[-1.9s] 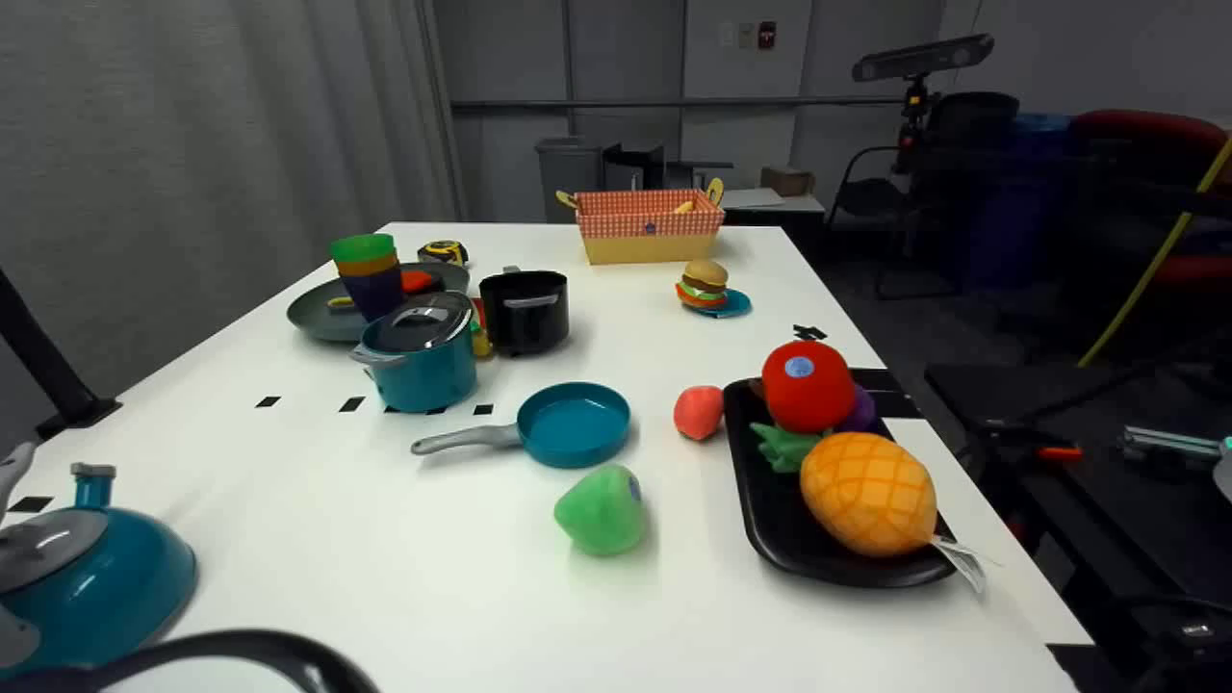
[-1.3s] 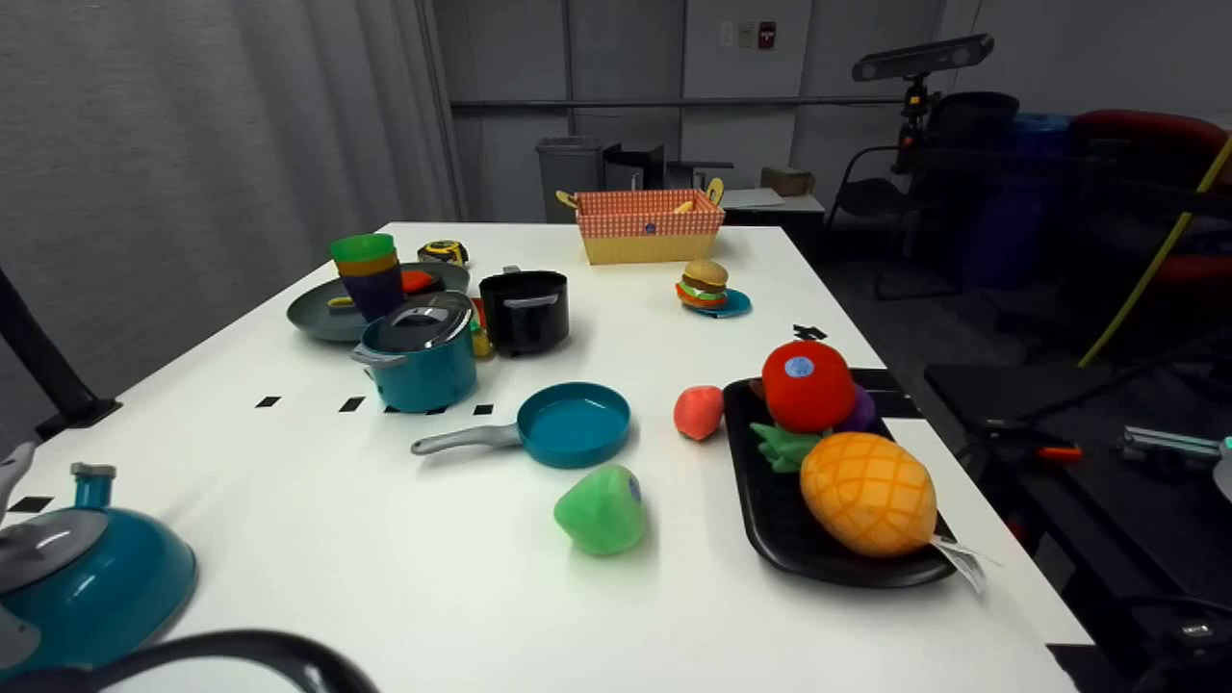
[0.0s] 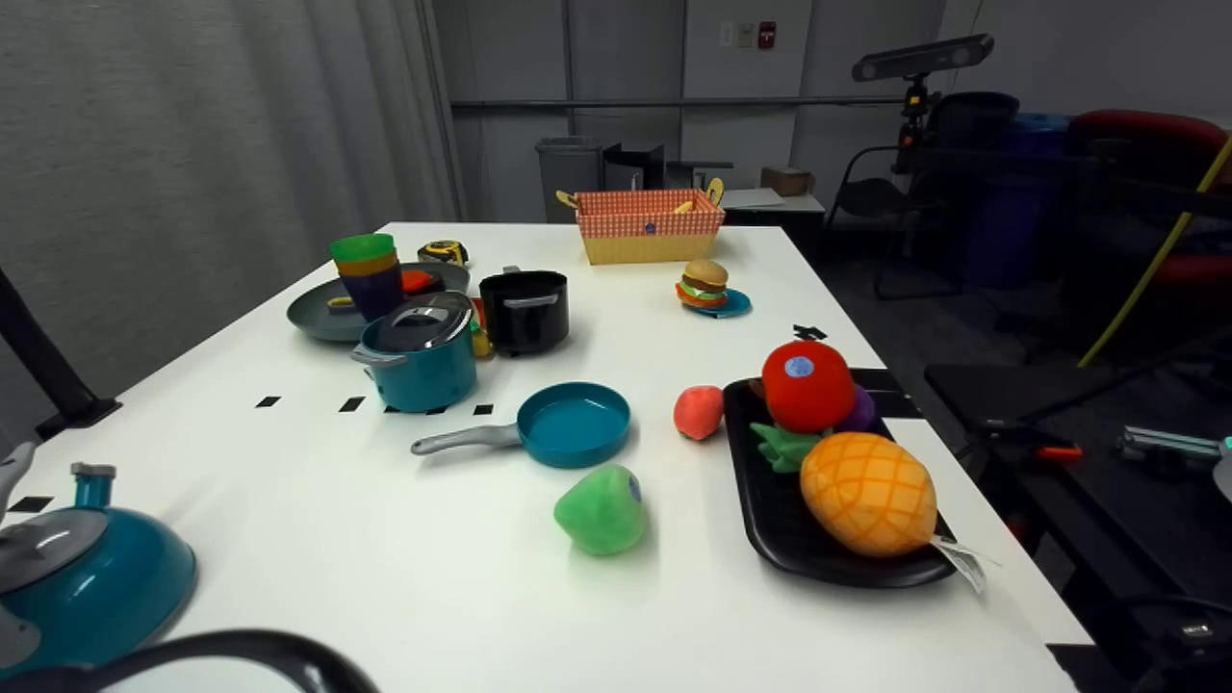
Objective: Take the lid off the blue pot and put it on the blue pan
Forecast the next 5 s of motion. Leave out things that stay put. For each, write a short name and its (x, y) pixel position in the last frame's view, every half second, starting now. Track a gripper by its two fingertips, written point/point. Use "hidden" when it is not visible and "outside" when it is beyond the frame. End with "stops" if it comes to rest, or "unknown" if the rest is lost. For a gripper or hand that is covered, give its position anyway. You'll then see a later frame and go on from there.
robot gripper: outside outside outside outside outside outside outside (549, 87)/(568, 81) (540, 104)/(559, 97) (491, 177)/(518, 154) (467, 223)/(498, 190)

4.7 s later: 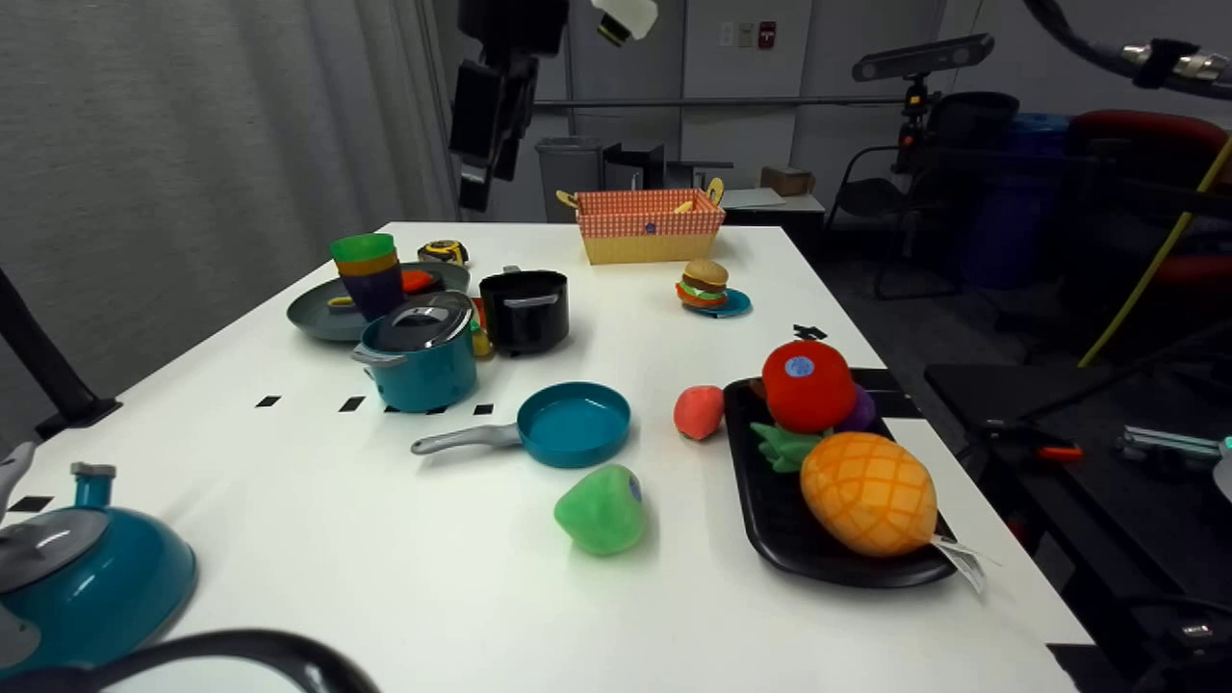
glass pot lid: (418, 321) (418, 321) (418, 321) (418, 321) (418, 321) (418, 321) (416, 324) (416, 323) (414, 309) (413, 273) (442, 247)
robot gripper: (470, 208)/(500, 177) (466, 230)/(497, 196) (463, 252)/(494, 216) (454, 274)/(485, 236) (424, 299)/(458, 260) (404, 324)/(439, 284) (390, 335)/(426, 299) (395, 322)/(412, 305) (398, 302)/(404, 294) (394, 264)/(402, 257) (425, 234)/(433, 228)

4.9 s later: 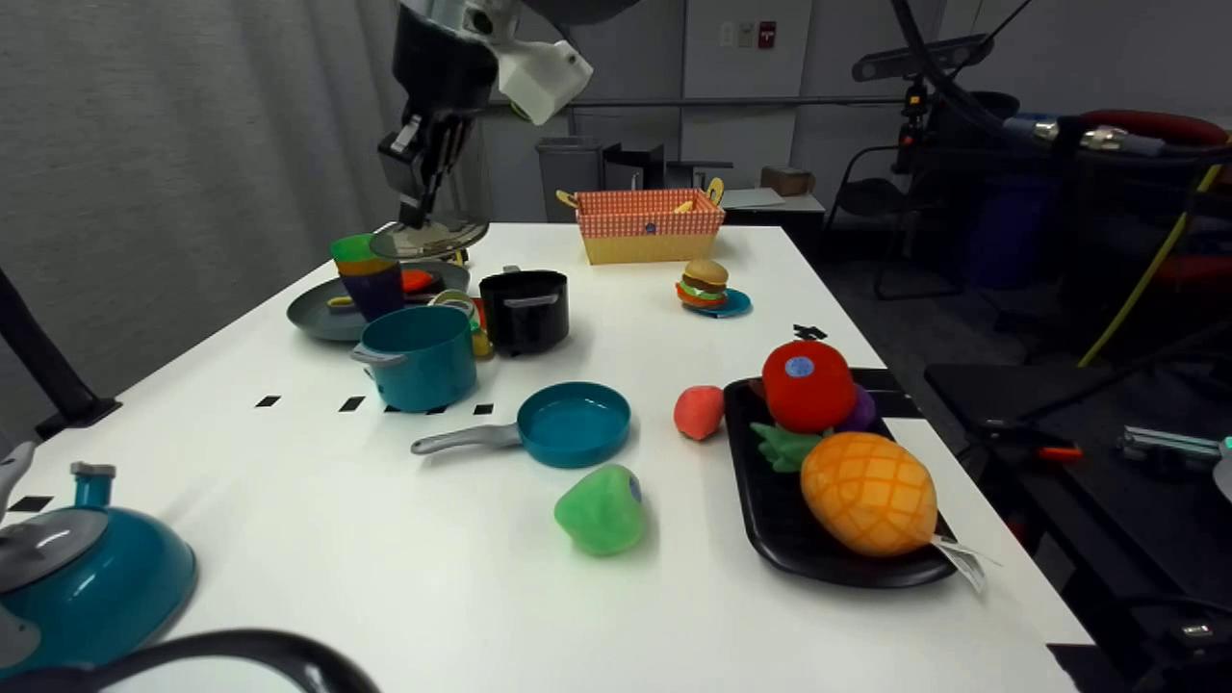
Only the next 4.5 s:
glass pot lid: (427, 239) (484, 270) (540, 302) (593, 331) (593, 336) (593, 341) (595, 349) (614, 385) (626, 406) (626, 406)
robot gripper: (410, 225)/(418, 219) (466, 259)/(474, 253) (523, 293)/(529, 286) (576, 326)/(581, 318) (575, 330)/(581, 327) (574, 333)/(581, 335) (573, 334)/(582, 343) (569, 314)/(590, 346) (566, 301)/(595, 348) (566, 300)/(595, 346)

